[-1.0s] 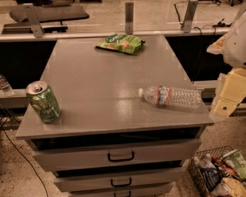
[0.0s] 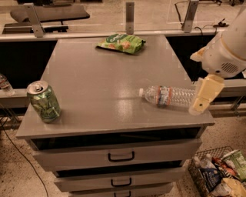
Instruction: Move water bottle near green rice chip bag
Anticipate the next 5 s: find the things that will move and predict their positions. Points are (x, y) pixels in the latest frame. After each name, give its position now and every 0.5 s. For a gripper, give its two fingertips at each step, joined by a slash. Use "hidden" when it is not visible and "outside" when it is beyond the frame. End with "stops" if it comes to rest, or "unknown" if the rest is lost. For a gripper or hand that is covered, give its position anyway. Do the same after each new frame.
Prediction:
clear plastic water bottle: (171, 97) (171, 96) (170, 96) (170, 88) (171, 80) (177, 67) (179, 62) (174, 55) (167, 50) (161, 50) (157, 50)
robot gripper: (194, 112)/(191, 57) (183, 111)/(183, 65) (178, 107)/(178, 75) (178, 98)/(179, 78) (180, 89)/(181, 71) (185, 76)/(187, 61) (186, 72)/(189, 57) (182, 65)/(185, 50) (175, 59)/(178, 45) (169, 59)/(171, 45) (164, 59)/(167, 45)

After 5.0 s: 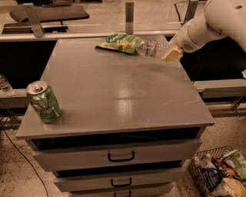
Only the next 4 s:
clear plastic water bottle: (157, 50) (151, 50) (147, 52) (146, 51) (145, 52) (146, 53) stops
robot gripper: (164, 59)/(167, 45) (158, 59)/(160, 45) (155, 58)/(156, 45) (153, 58)/(154, 44) (151, 60)/(153, 43) (151, 64)/(156, 32) (152, 68)/(160, 27) (173, 61)/(185, 23) (199, 52)/(213, 23)

